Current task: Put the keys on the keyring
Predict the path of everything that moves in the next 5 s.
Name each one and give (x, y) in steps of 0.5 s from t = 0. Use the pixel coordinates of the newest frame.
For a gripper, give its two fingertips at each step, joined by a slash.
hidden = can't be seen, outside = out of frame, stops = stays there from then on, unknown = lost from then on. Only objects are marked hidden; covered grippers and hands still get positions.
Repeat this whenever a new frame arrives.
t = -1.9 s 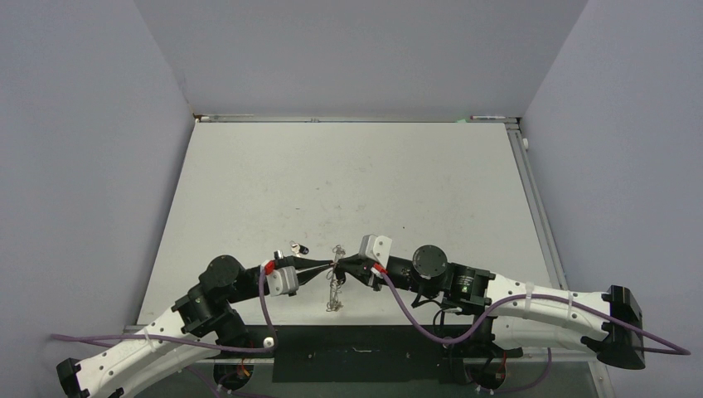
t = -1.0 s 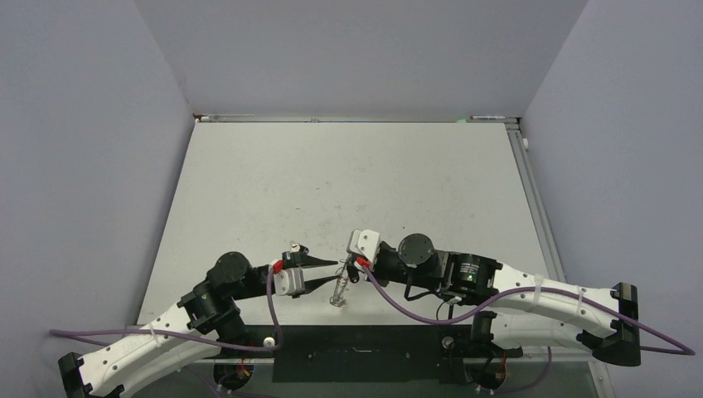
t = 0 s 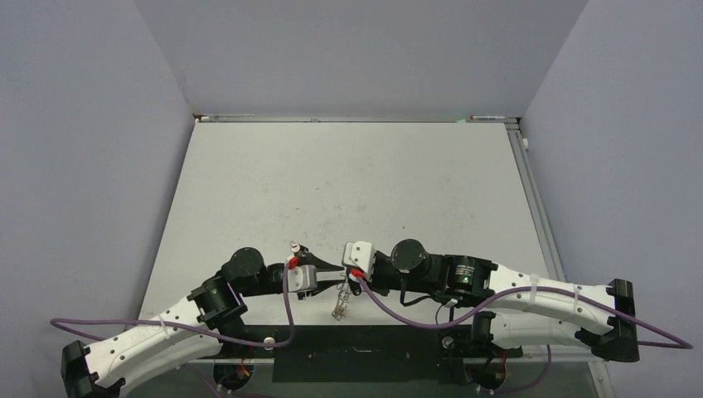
robot's right gripper: (348, 277)/(349, 273) (347, 279)/(348, 275) (344, 286)/(348, 262) (362, 276)/(370, 253) (346, 281)/(350, 267) (342, 287)/(344, 277) (344, 282)/(346, 274) (343, 279)/(344, 276) (347, 277)/(348, 273) (348, 280)/(351, 269) (345, 283)/(350, 266)

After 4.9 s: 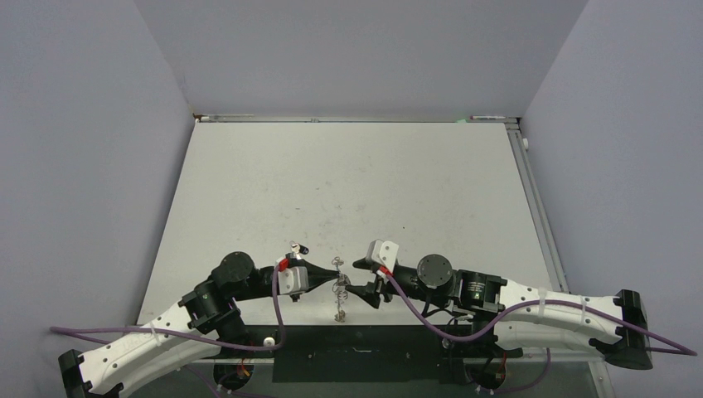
robot's left gripper: (339, 273)/(339, 275) (339, 274)/(339, 276) (338, 274)/(339, 276) (338, 273)/(339, 276) (337, 267)/(338, 280) (340, 267)/(341, 278) (341, 272)/(341, 280) (341, 274)/(341, 276) (333, 263)/(334, 266) stops
robot's right gripper: (346, 285)/(352, 264) (342, 280)/(345, 267) (339, 278)/(341, 272) (340, 278)/(340, 274) (343, 273)/(344, 269) (346, 274)/(346, 270) (345, 279)/(345, 275) (343, 281)/(343, 277) (344, 280)/(349, 251) (341, 277)/(345, 256) (338, 265)/(341, 253)

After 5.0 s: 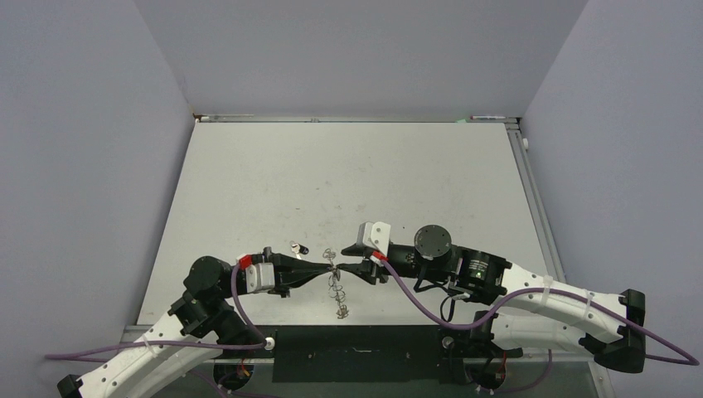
robot's right gripper: (338, 265)/(341, 252) (337, 274)/(338, 262) (340, 277)/(340, 263) (338, 275)/(338, 264) (337, 273)/(337, 263) (337, 269)/(337, 265) (343, 270)/(343, 266) (337, 280)/(339, 262) (334, 273)/(336, 256) (329, 270)/(331, 256) (329, 268)/(330, 259)

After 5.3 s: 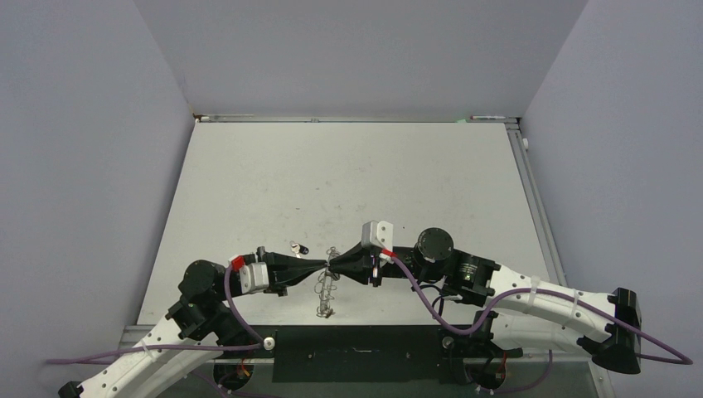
black-headed key: (335, 273) (337, 270) (336, 268) (336, 271) (337, 275) (339, 274) (339, 263) (335, 258) (331, 258) (330, 262) (328, 264)
robot's right gripper: (329, 267)/(329, 261) (330, 261)/(331, 257) (331, 259)/(331, 255) (333, 266)/(332, 262) (333, 269)/(333, 265) (331, 273)/(331, 252) (339, 261)/(344, 235) (328, 258)/(331, 241) (322, 255)/(323, 249) stops

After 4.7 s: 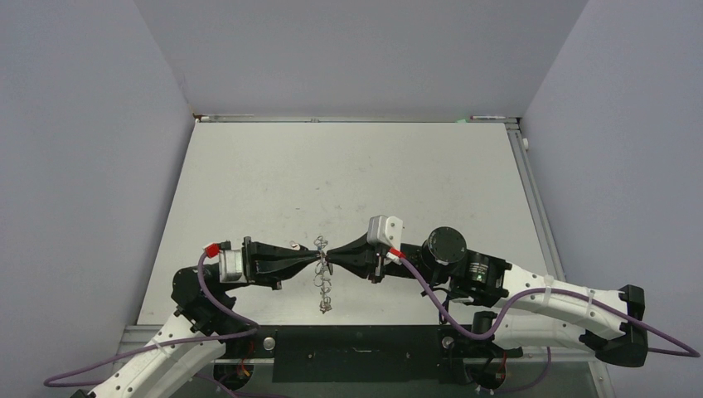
robot's left gripper: (319, 251)/(319, 254) (317, 249)/(317, 252) (315, 248)/(316, 251) (315, 248)/(316, 251) (315, 247)/(316, 250) (314, 245)/(315, 248) (312, 240)/(315, 252) (310, 238)/(315, 257) (328, 258)/(329, 271) stops

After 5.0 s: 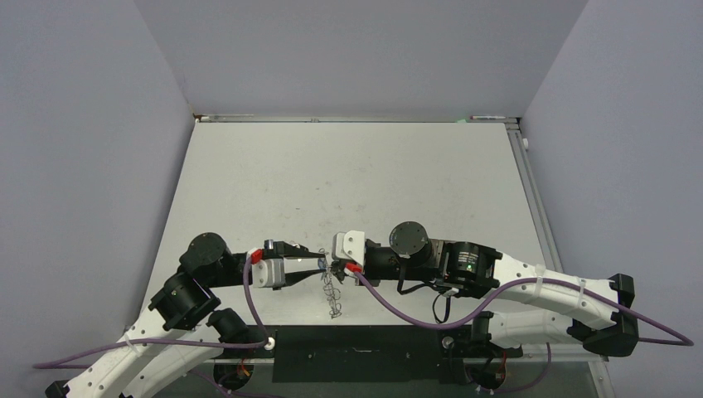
robot's left gripper: (325, 256)/(326, 268) (327, 256)/(327, 268) (327, 256)/(327, 269) (326, 259)/(327, 267) (327, 263)/(327, 266) (325, 254)/(325, 257) stops
robot's right gripper: (331, 269)/(331, 264) (328, 270)/(329, 266) (328, 270)/(328, 265) (327, 268)/(327, 264) (327, 268)/(328, 263) (328, 271)/(331, 247) (337, 265)/(341, 246) (335, 256)/(338, 240) (327, 261)/(329, 249) stops

